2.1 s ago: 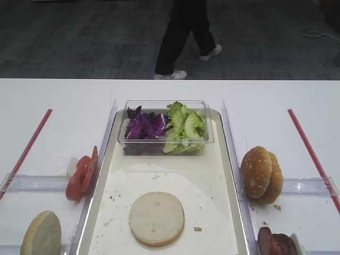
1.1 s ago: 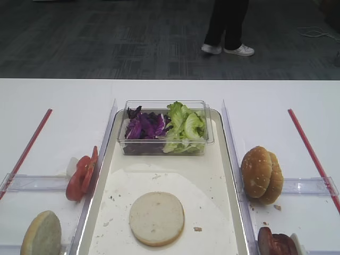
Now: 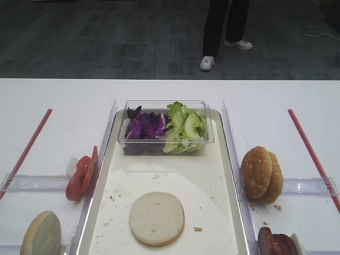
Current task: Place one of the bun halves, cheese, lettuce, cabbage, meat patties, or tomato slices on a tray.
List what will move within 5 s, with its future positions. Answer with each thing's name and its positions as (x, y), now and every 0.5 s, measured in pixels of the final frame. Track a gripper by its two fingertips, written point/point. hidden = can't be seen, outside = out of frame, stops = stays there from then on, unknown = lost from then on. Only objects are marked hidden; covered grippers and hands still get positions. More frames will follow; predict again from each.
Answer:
robot's right gripper: outside outside outside outside (328, 67)/outside (321, 64)/outside (317, 68)/outside (292, 59)/(329, 65) (215, 72)/(251, 74) (178, 97)/(211, 97) (169, 108)/(201, 110)

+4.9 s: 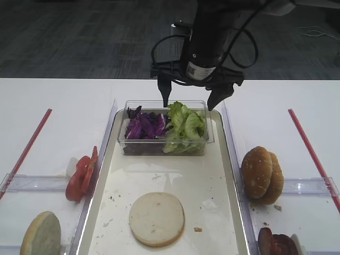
green lettuce leaf: (185, 121) (185, 121) (185, 121) (185, 122) (185, 123) (184, 124) (184, 125) (182, 120) (179, 112) (175, 109) (165, 133)
robot's right gripper: (170, 104)/(202, 106) (168, 115)/(199, 118) (168, 119)/(196, 122) (169, 126)/(195, 128) (173, 130)/(195, 131) (180, 132)/(192, 132) (186, 133)/(188, 133) (185, 120)/(187, 121) (184, 111)/(186, 111) (179, 98)/(182, 98) (171, 117)/(174, 117)

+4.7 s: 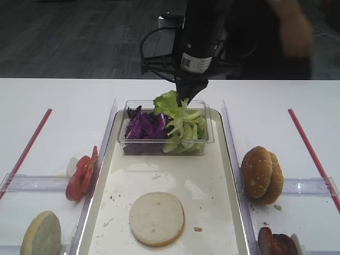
green lettuce leaf: (173, 109) (161, 147) (150, 185) (144, 200) (149, 216) (150, 219) (154, 218) (157, 216) (156, 212) stops
robot's right gripper: (178, 104)/(180, 104) (169, 135)/(171, 134) (153, 191)/(156, 190) (146, 192)/(149, 191) (152, 209)/(155, 209) (151, 217)/(155, 216) (143, 221)/(171, 212) (145, 218)/(174, 207) (133, 178)/(164, 167) (110, 147)/(143, 139) (152, 114)/(180, 111)

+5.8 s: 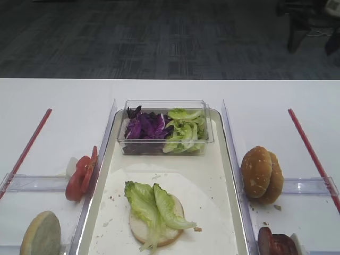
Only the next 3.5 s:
robot's right gripper: (289, 50)/(317, 51) (334, 31)/outside outside outside outside stops

